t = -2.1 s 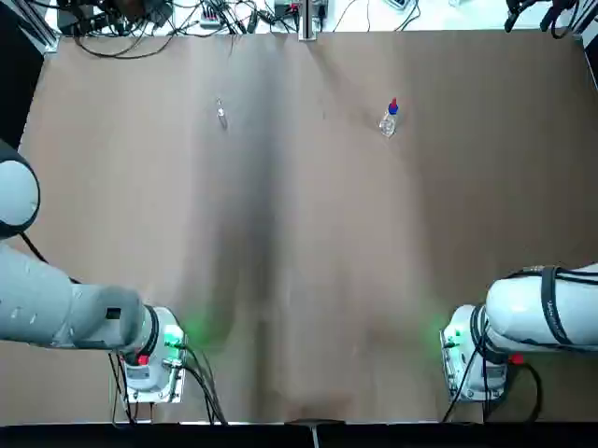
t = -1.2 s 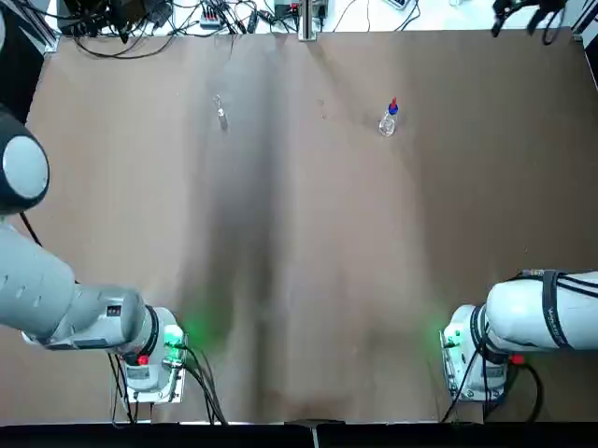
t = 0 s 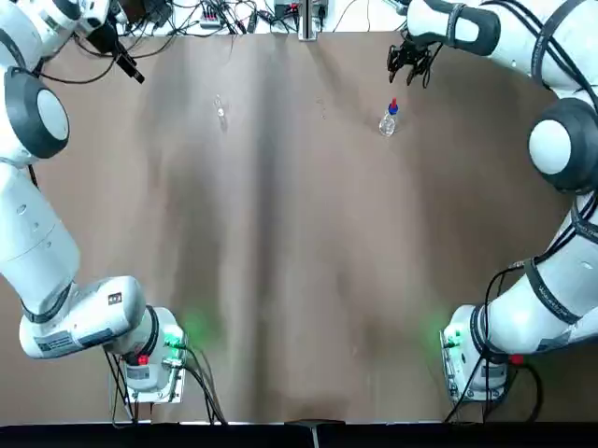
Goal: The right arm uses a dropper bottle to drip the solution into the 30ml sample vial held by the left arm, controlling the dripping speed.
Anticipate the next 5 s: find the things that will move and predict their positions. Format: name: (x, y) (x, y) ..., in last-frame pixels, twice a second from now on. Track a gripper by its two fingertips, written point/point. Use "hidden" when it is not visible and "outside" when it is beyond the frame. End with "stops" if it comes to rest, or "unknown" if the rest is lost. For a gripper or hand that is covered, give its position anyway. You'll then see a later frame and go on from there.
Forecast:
dropper with red bulb: (391, 112) (391, 112) (391, 112) (391, 112) (391, 112) (391, 112) (391, 112) (392, 110) (394, 107) (397, 95) (402, 86)
left gripper: (143, 82)/(135, 64) (162, 88)/(161, 65) (185, 105)/(186, 81) (206, 116)/(208, 92) (209, 117)/(211, 93) (215, 121)/(218, 96) (218, 117)/(220, 97) (220, 115)/(221, 98) (221, 114)/(222, 98) (222, 111)/(223, 100) (226, 109)/(228, 99)
right gripper: (391, 83)/(408, 85) (391, 94)/(405, 95) (388, 101)/(401, 102) (390, 102)/(399, 103) (392, 103)/(397, 104) (392, 103)/(397, 104) (393, 102)/(397, 103) (393, 101)/(398, 101) (395, 97)/(399, 98) (398, 86)/(403, 87) (403, 76)/(407, 77)

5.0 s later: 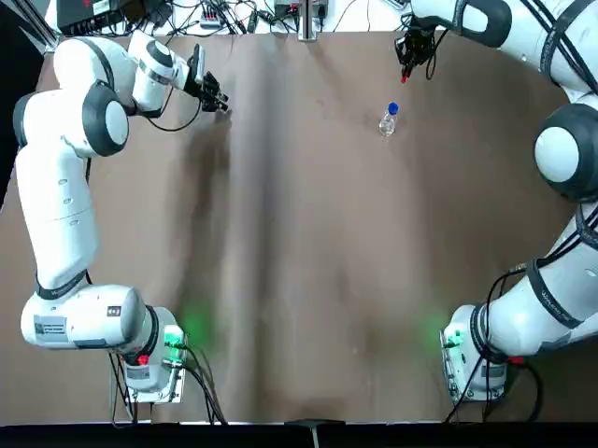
dropper with red bulb: (402, 86) (400, 80) (393, 75) (374, 73) (355, 67) (339, 60) (328, 65) (323, 71) (319, 75) stops
clear glass sample vial: (224, 103) (227, 102) (243, 94) (268, 95) (290, 97) (303, 95) stops
left gripper: (226, 109)/(228, 99) (228, 107)/(230, 97) (245, 99)/(247, 88) (270, 101)/(272, 90) (292, 104)/(295, 95) (302, 105)/(308, 101) stops
right gripper: (403, 76)/(407, 77) (402, 70)/(407, 71) (396, 66)/(401, 67) (378, 63)/(383, 65) (359, 58)/(364, 60) (344, 50)/(349, 53) (333, 56)/(337, 58) (326, 63)/(331, 66) (323, 66)/(327, 70) stops

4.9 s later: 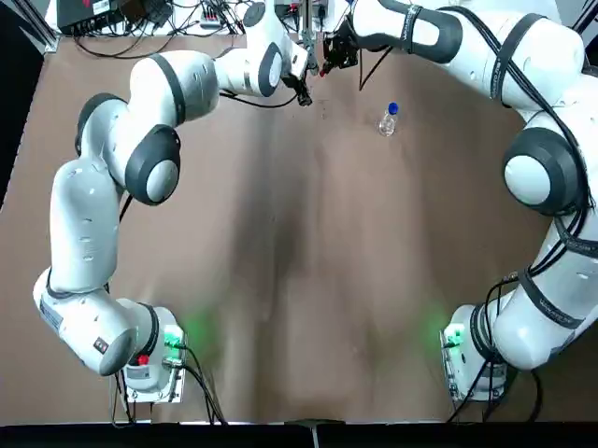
dropper with red bulb: (318, 77) (320, 76) (329, 65) (364, 63) (389, 72) (399, 79) (401, 82) (399, 86) (398, 87) stops
clear glass sample vial: (306, 95) (306, 95) (306, 94) (289, 86) (258, 82) (226, 87) (218, 92) (214, 98) stops
left gripper: (304, 105)/(311, 102) (304, 105)/(311, 102) (302, 104)/(310, 101) (285, 93)/(294, 90) (255, 89)/(264, 86) (227, 93)/(232, 88) (220, 98)/(223, 88) (216, 105)/(218, 94) (217, 108)/(217, 92) (211, 110)/(214, 85) (202, 98)/(202, 78)
right gripper: (322, 69)/(327, 73) (325, 66)/(330, 70) (334, 56)/(339, 59) (368, 52)/(373, 55) (391, 62)/(396, 63) (400, 69)/(405, 70) (402, 71)/(407, 72) (401, 76)/(405, 77) (400, 77)/(405, 78) (400, 78)/(405, 79) (403, 82)/(408, 83)

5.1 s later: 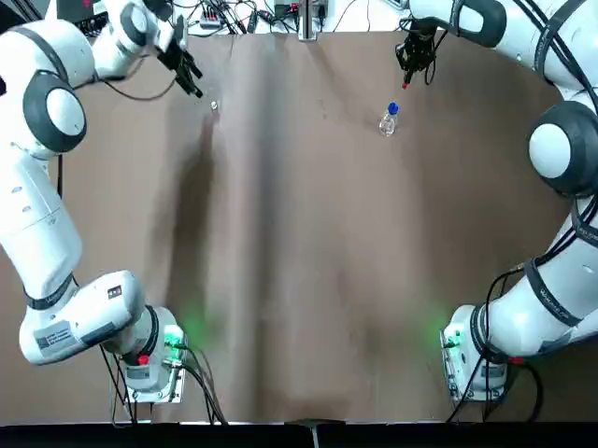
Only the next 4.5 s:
dropper with red bulb: (402, 91) (399, 88) (398, 90) (397, 92) (398, 93) (396, 98) (391, 112) stops
left gripper: (201, 96)/(201, 77) (192, 72)/(187, 59) (171, 67)/(153, 56) (150, 63)/(119, 52) (145, 51)/(111, 42) (137, 36)/(102, 31) (132, 30)/(97, 27) (123, 31)/(85, 29) (119, 31)/(80, 30) (118, 31)/(79, 30)
right gripper: (404, 82)/(408, 83) (401, 78)/(406, 79) (400, 79)/(405, 80) (399, 81)/(404, 82) (399, 84)/(404, 85) (397, 88)/(402, 89) (395, 91)/(404, 93) (406, 71)/(423, 72) (438, 49)/(460, 50) (479, 28)/(504, 29)

